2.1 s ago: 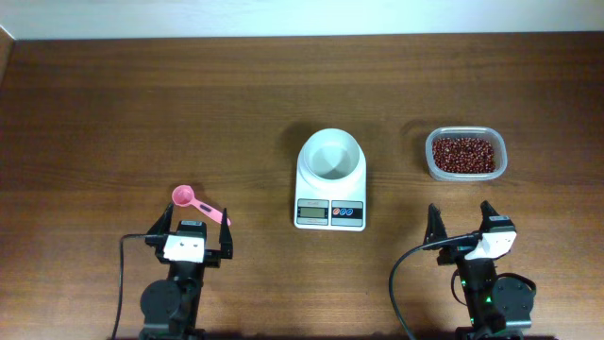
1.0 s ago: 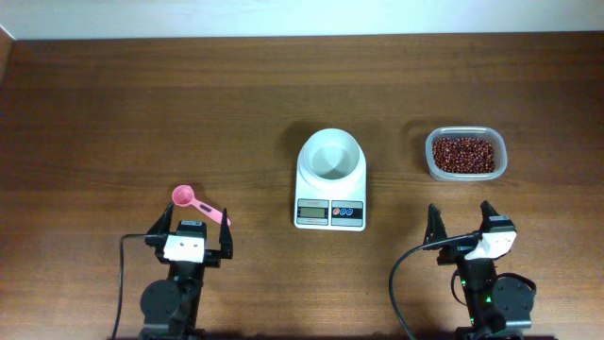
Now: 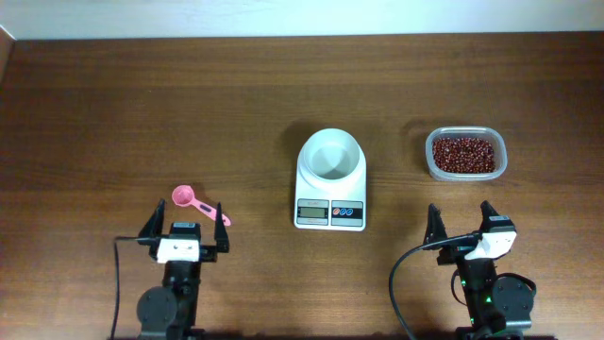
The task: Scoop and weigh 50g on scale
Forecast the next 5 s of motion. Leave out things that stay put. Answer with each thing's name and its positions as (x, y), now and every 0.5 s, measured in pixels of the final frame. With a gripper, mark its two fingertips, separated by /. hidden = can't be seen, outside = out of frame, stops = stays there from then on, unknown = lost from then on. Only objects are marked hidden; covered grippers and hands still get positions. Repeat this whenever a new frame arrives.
robot's left gripper: (165, 200)/(218, 203) (132, 197)/(196, 196) (106, 199)/(179, 195) (97, 160)/(170, 156) (132, 147)/(195, 148) (150, 169)/(206, 172) (155, 174)/(209, 173) (165, 181)/(215, 173) (165, 182)/(215, 174) (189, 182)/(235, 177) (196, 182)/(241, 178)

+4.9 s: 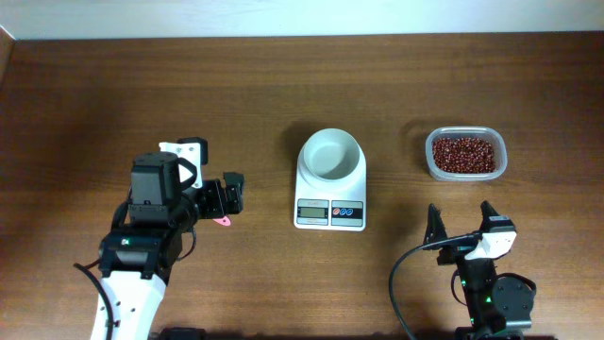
pink measuring scoop: (198, 204) (198, 204) (198, 204) (198, 204) (198, 204) (198, 204) (203, 201) (208, 199) (209, 197) (209, 196) (232, 197)
robot's left gripper: (197, 182)/(242, 179) (170, 203)/(215, 184) (153, 210)/(194, 178) (159, 228)/(185, 200) (173, 222)/(187, 200) (172, 213)/(180, 198) (181, 204)/(182, 201) (191, 201)/(191, 201) (193, 202)/(193, 201) (192, 200)/(192, 199) (213, 199)/(213, 199)

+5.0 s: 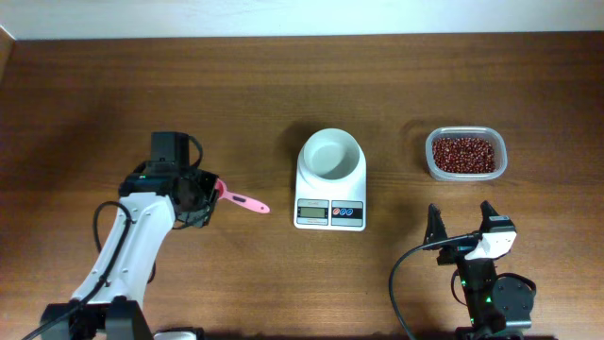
pink measuring scoop: (232, 197) (237, 201) (248, 201) (259, 205) (264, 209) (274, 217) (289, 220) (307, 220) (311, 223) (315, 224) (316, 225)
robot's left gripper: (213, 199)/(213, 199) (220, 206)/(220, 206) (223, 204)/(223, 204) (245, 208)/(245, 208) (244, 210)/(244, 210) (256, 218)/(256, 218) (273, 223)/(273, 223) (292, 223)/(292, 223) (297, 226)/(297, 226) (301, 229)/(301, 228) (298, 232)/(301, 223)
robot's right gripper: (432, 206)/(481, 203) (431, 205)/(476, 203) (427, 205)/(440, 211) (411, 223)/(431, 222) (394, 219)/(411, 216) (344, 234)/(359, 232) (308, 224)/(329, 230) (304, 226)/(319, 229) (306, 222)/(318, 224) (311, 221)/(317, 223) (314, 221)/(315, 222)

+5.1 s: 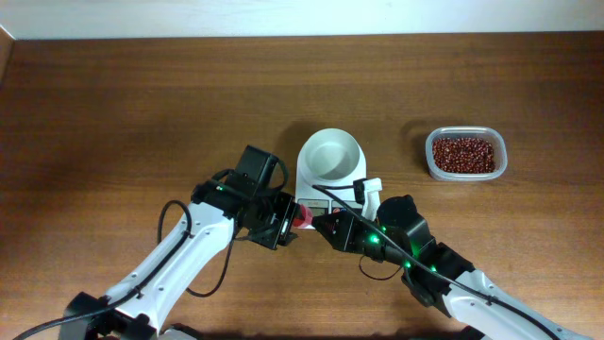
pink measuring scoop: (316, 225) (323, 240) (348, 243) (348, 223) (357, 205) (373, 198) (397, 195) (434, 195) (455, 192) (466, 189) (473, 187)
robot's left gripper: (296, 236)/(302, 219) (285, 248)/(301, 204) stops
robot's right gripper: (314, 221)/(315, 221) (319, 235)/(319, 235) (352, 242)/(352, 242) (350, 221)/(350, 221) (353, 215)/(353, 215) (388, 200)/(388, 200) (387, 200)/(388, 200) (438, 195)/(439, 195) (450, 194)/(451, 194) (463, 190)/(464, 190) (476, 189)/(476, 189)

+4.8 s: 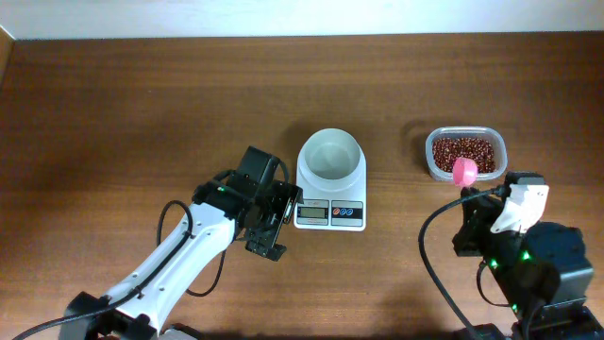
pink measuring scoop: (468, 189) (484, 184) (484, 185) (482, 175) (471, 164) (465, 164) (456, 174) (446, 188) (441, 187) stops
robot's left gripper: (285, 248)/(301, 203) (288, 235)/(303, 191) (315, 195)/(315, 195) (329, 204)/(329, 204) (336, 219)/(336, 219) (339, 214)/(339, 214) (334, 215)/(334, 215) (334, 217)/(334, 217) (336, 214)/(336, 214) (340, 211)/(340, 211) (339, 209)/(339, 209)
robot's right gripper: (465, 190)/(466, 190) (481, 185)/(482, 185) (481, 186)/(482, 186) (481, 179)/(482, 179) (467, 164)/(467, 164) (464, 163)/(464, 163) (444, 176)/(445, 176) (442, 186)/(443, 186) (438, 185)/(438, 185) (438, 178)/(438, 178) (438, 178)/(438, 178)

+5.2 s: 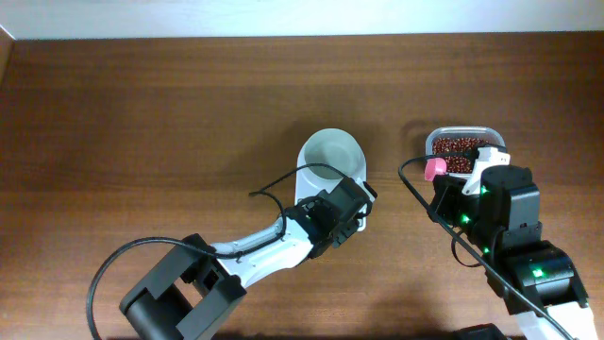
pink measuring scoop: (441, 184) (441, 184) (437, 149) (437, 128) (438, 127) (438, 127) (438, 127) (437, 128) (435, 128) (435, 126) (432, 123)
robot's left gripper: (339, 209)/(339, 209) (339, 207)/(339, 207) (310, 205)/(319, 214) (292, 193)/(327, 231) (340, 220)/(340, 220) (339, 210)/(339, 210) (339, 210)/(339, 210) (338, 210)/(338, 210) (331, 208)/(331, 208) (286, 178)/(322, 212) (269, 181)/(292, 227)
robot's right gripper: (438, 178)/(438, 178) (438, 178)/(438, 178) (439, 136)/(440, 136) (437, 127)/(437, 127) (437, 126)/(438, 126) (437, 127)/(437, 127) (437, 127)/(437, 127) (437, 127)/(437, 127) (434, 128)/(434, 128) (434, 124)/(435, 124) (429, 127)/(429, 127)

